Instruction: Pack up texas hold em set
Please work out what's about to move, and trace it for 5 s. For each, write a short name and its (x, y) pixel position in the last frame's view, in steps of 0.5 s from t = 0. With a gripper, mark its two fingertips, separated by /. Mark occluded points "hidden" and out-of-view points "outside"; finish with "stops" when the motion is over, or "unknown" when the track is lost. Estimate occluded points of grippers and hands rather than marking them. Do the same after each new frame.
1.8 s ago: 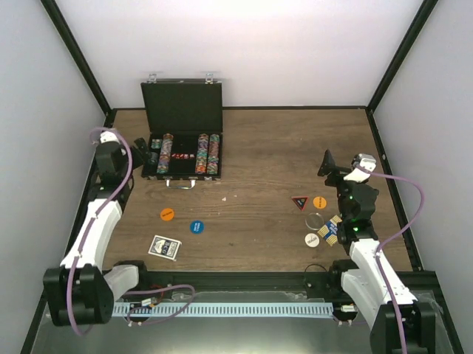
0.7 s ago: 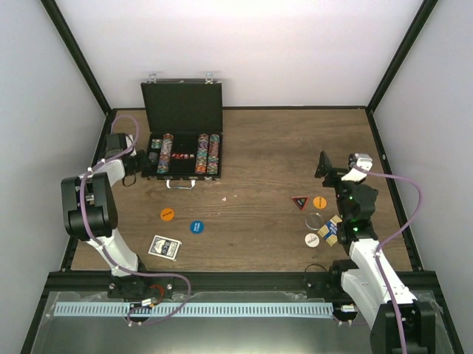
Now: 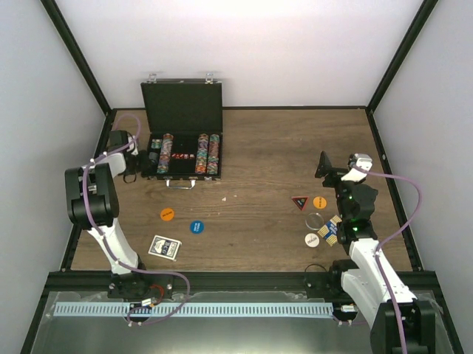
black poker chip case: (183, 131) (183, 131) (185, 130) (208, 127) (235, 135) (248, 143) stops
robot's left gripper: (143, 163)/(147, 162) (144, 163)/(147, 162) (147, 163)/(149, 163) (174, 160)/(175, 160) (200, 165)/(201, 166) (206, 173)/(211, 174) (188, 146)/(212, 151) (138, 127)/(167, 127) (137, 138)/(165, 138) (139, 137)/(168, 137) (140, 137)/(169, 137)
robot's right gripper: (323, 152)/(350, 155) (320, 154)/(348, 156) (318, 155)/(345, 157) (318, 154)/(344, 156) (317, 155)/(343, 158) (325, 152)/(352, 158) (324, 154)/(350, 161) (318, 165)/(340, 178) (314, 187)/(332, 201) (318, 193)/(336, 204) (312, 198)/(331, 207)

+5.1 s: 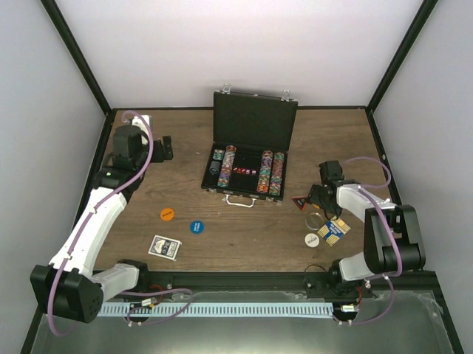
orange big blind button: (319, 202) (319, 202) (318, 202) (316, 202) (315, 203) (313, 201) (283, 186) (258, 183) (247, 181) stops
robot's right gripper: (312, 199)/(331, 207) (312, 198)/(329, 204) (311, 197)/(326, 202) (312, 198)/(325, 202) (312, 199)/(324, 203) (308, 196)/(320, 200) (267, 175)/(280, 177) (240, 178)/(252, 178) (240, 176)/(252, 175) (238, 176)/(252, 175) (238, 172)/(252, 171)

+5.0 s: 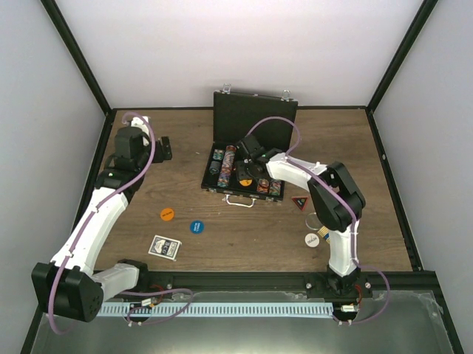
blue small blind button: (197, 227) (197, 227) (197, 227) (197, 227) hidden hidden (197, 227) (197, 227) (202, 225) (203, 223) (204, 220)
robot's left gripper: (138, 138)/(167, 138) (138, 138)/(167, 137) (138, 138)/(168, 137) (136, 138)/(166, 137) (126, 138)/(157, 136) stops
robot's right gripper: (239, 173)/(252, 171) (238, 175)/(250, 173) (235, 179)/(246, 178) (229, 176)/(247, 171) (188, 223)/(204, 208) (190, 235)/(203, 218) (192, 234)/(202, 220) (194, 231)/(202, 221) (201, 229)/(211, 218) (200, 229)/(211, 217) (201, 224)/(210, 215)

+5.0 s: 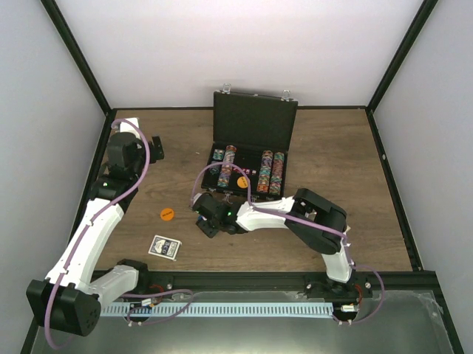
robot's right gripper: (201, 224)/(210, 215) (205, 219)/(213, 212) (203, 215)/(214, 206) (200, 222)/(215, 209) (199, 224)/(210, 212) (200, 221)/(210, 211) (201, 218)/(209, 211) (200, 218)/(214, 205) (202, 220)/(214, 209) (202, 218)/(212, 210) (205, 209)/(215, 201)

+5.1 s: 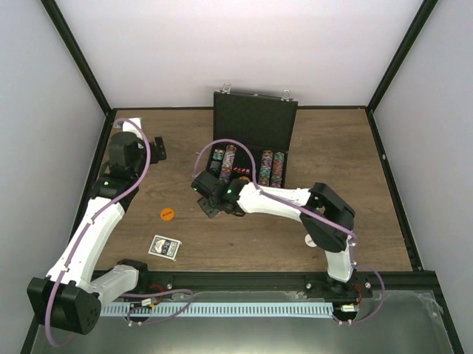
robot's right gripper: (205, 203)/(215, 195) (238, 166)/(250, 161) (243, 166)/(254, 162) (242, 159)/(253, 155) (242, 160)/(254, 156) (242, 160)/(259, 154) (283, 180)/(311, 182) (322, 196)/(342, 215) (327, 217)/(346, 239) (326, 218)/(344, 239) (325, 220)/(340, 240)

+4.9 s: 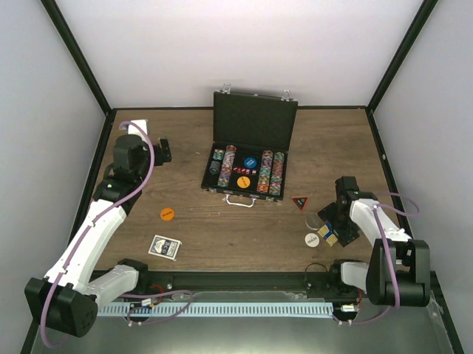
blue and yellow card box: (333, 230) (332, 229) (322, 215) (291, 193) (244, 191) (224, 195) (223, 197) (225, 193) (228, 192) (228, 176) (231, 169)
robot's left gripper: (135, 138)/(165, 137) (135, 138)/(165, 137) (135, 138)/(165, 137) (135, 139)/(166, 137) (169, 145)/(194, 146) (210, 169)/(224, 169) (215, 182)/(225, 183) (217, 187)/(223, 188) (220, 189)/(222, 189) (217, 169)/(219, 169) (221, 161)/(222, 161)
robot's right gripper: (325, 221)/(341, 241) (326, 221)/(339, 238) (316, 206)/(329, 220) (283, 190)/(298, 197) (234, 196)/(249, 187) (217, 209)/(228, 192) (218, 205)/(230, 188) (218, 202)/(230, 185) (219, 202)/(236, 181) (250, 171)/(266, 164) (244, 174)/(247, 173)

